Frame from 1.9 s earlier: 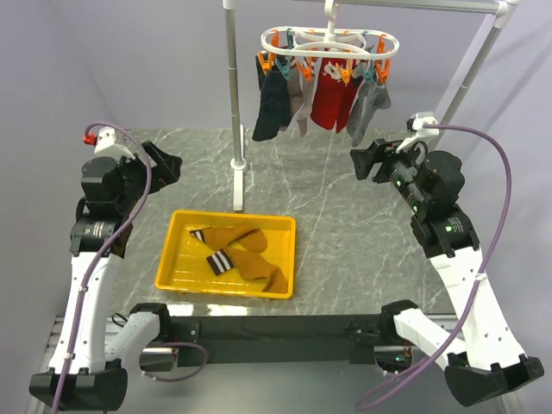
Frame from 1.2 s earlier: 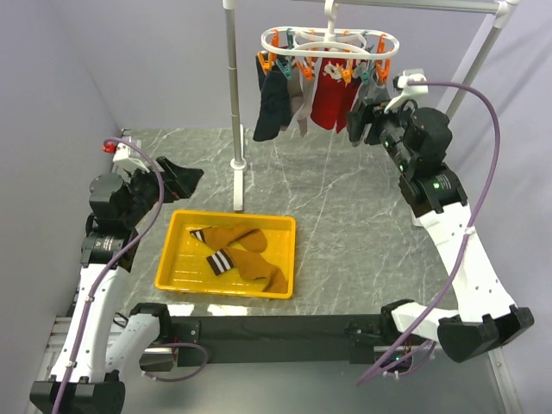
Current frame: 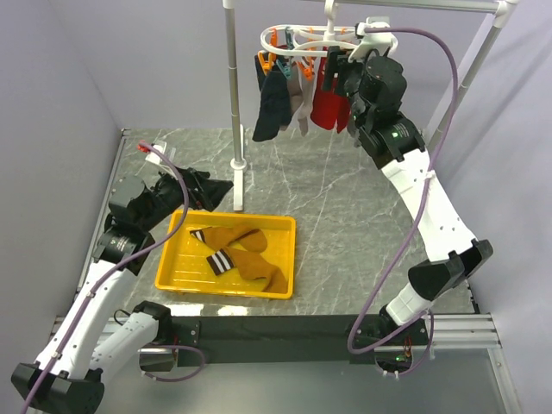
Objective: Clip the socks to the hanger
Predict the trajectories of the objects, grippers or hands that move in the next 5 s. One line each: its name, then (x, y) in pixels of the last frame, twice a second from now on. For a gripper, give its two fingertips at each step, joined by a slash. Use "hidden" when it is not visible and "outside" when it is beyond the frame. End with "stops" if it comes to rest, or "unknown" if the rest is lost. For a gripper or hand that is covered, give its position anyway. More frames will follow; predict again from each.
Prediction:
mustard sock with striped cuff: (230, 237) (230, 237) (230, 237) (230, 237) (230, 237) (230, 237) (230, 237) (230, 237) (230, 237) (231, 237) (207, 209)
robot's left gripper: (209, 174)/(231, 182) (209, 173)/(232, 182) (211, 173)/(233, 183) (200, 187)/(224, 187) (203, 229)/(224, 216) (196, 243)/(207, 222) (196, 244)/(203, 223) (197, 245)/(202, 225) (196, 245)/(200, 228) (200, 235)/(201, 233) (202, 194)/(202, 194)
robot's right gripper: (327, 63)/(355, 61) (327, 65)/(354, 62) (335, 63)/(344, 61) (328, 64)/(337, 63) stops

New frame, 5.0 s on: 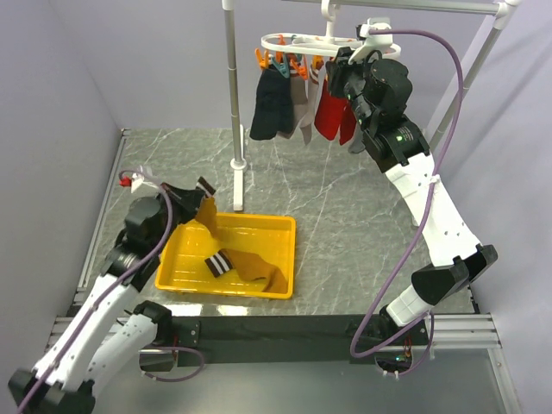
mustard sock with striped cuff: (205, 207) (259, 200) (301, 153) (305, 146) (314, 147) (319, 138) (315, 126) (311, 125) (315, 123) (316, 124) (318, 128)
robot's left gripper: (202, 191)/(202, 191) (253, 169)/(253, 169) (302, 120)/(302, 120) (306, 104)/(306, 104) (305, 102)/(305, 102) (312, 96)/(312, 96) (317, 94)/(317, 94) (313, 92)/(313, 92) stops
robot's right gripper: (328, 62)/(337, 61) (320, 63)/(328, 63) (318, 62)/(325, 61) (323, 55)/(331, 56) (328, 59)/(336, 60) (326, 59)/(334, 60) (324, 60)/(332, 61) (327, 60)/(335, 61) (328, 62)/(336, 64) (329, 61)/(336, 63) (337, 60)/(344, 63)

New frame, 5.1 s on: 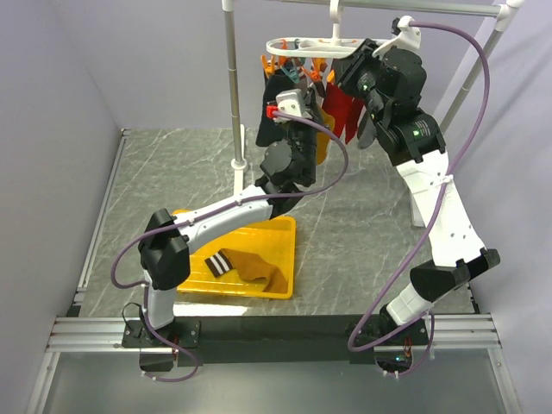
mustard sock with striped cuff: (319, 129) (315, 122) (311, 116) (312, 116) (309, 116) (306, 115) (310, 118) (310, 119) (311, 121) stops
robot's left gripper: (311, 89)/(311, 89) (304, 77)/(304, 77) (306, 73)/(306, 73) (305, 72)/(305, 72) (304, 73)/(304, 73) (306, 76)/(306, 76) (311, 78)/(311, 78) (311, 75)/(311, 75) (313, 79)/(313, 79) stops
robot's right gripper: (337, 62)/(344, 65) (332, 65)/(339, 68) (333, 62)/(339, 65) (328, 64)/(335, 64) (330, 65)/(338, 64) (328, 64)/(335, 62) stops

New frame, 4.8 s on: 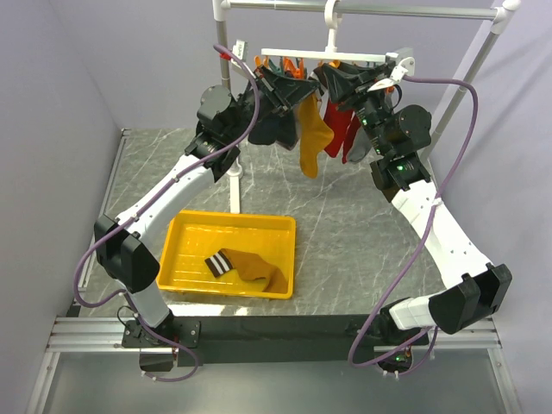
mustard sock with striped cuff: (315, 127) (306, 120) (306, 121) (305, 120) (310, 126) (307, 125) (304, 124) (302, 122) (300, 122) stops
white oval clip hanger: (330, 55) (328, 56) (327, 56) (328, 56) (327, 56) (328, 53) (328, 52) (326, 51) (325, 50) (323, 50) (319, 48)
robot's left gripper: (316, 83)/(316, 83) (308, 79)/(308, 79) (311, 77)/(311, 77) (312, 82)/(312, 82) (313, 82)/(313, 82) (311, 83)/(311, 83) (306, 84)/(306, 84) (304, 85)/(304, 85) stops
robot's right gripper: (325, 64)/(332, 61) (323, 65)/(330, 62) (323, 65)/(330, 62) (323, 64)/(330, 61) (322, 64)/(329, 61) (315, 73)/(340, 63) (353, 74)/(380, 71) (349, 90)/(374, 87) (348, 80)/(373, 77) (345, 72)/(370, 69) (341, 76)/(363, 72)

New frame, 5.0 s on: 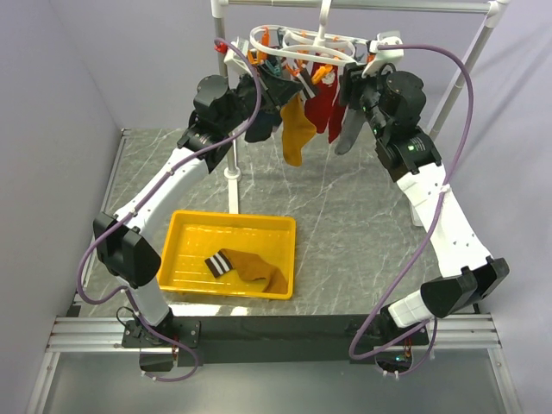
mustard sock with striped cuff: (297, 120) (304, 123) (316, 123) (317, 127) (315, 126) stops
white oval clip hanger: (318, 47) (314, 49) (310, 50) (309, 50) (306, 50) (303, 50) stops
robot's left gripper: (301, 84)/(301, 84) (301, 84)/(301, 84) (283, 90)/(307, 97) (320, 106)/(338, 115) (320, 91)/(331, 94) (321, 89)/(329, 90) (323, 88)/(331, 89) (330, 84)/(334, 85) stops
robot's right gripper: (341, 76)/(362, 72) (346, 71)/(355, 69) (342, 71)/(351, 70) (340, 71)/(348, 70) (335, 72)/(343, 71) (335, 71)/(342, 70) (333, 71)/(340, 70) (332, 69)/(339, 69) (339, 68)/(361, 67) (342, 66)/(364, 66) (324, 71)/(341, 72)

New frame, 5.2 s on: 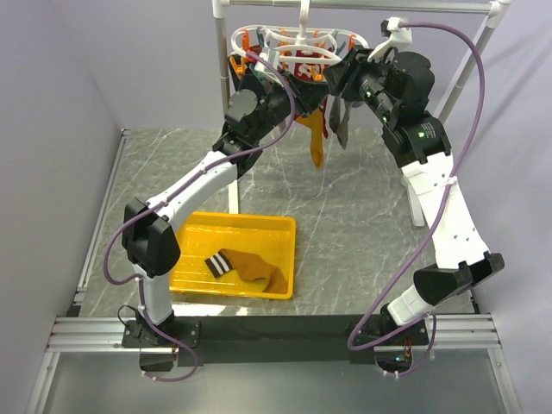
mustard sock with striped cuff: (314, 123) (310, 125) (308, 127) (309, 126) (305, 124) stops
white oval clip hanger: (300, 47) (298, 47) (296, 47) (297, 47) (293, 47) stops
robot's left gripper: (330, 84)/(332, 85) (327, 83)/(329, 83) (326, 82)/(328, 83) (327, 83)/(329, 84) (322, 85)/(329, 87) (275, 103)/(288, 104) (231, 195)/(249, 192) (210, 240)/(225, 227) (209, 257)/(215, 238) (215, 263)/(219, 245) (215, 263)/(219, 245)
robot's right gripper: (325, 69)/(340, 70) (323, 68)/(338, 69) (320, 70)/(337, 71) (321, 70)/(334, 71) stops

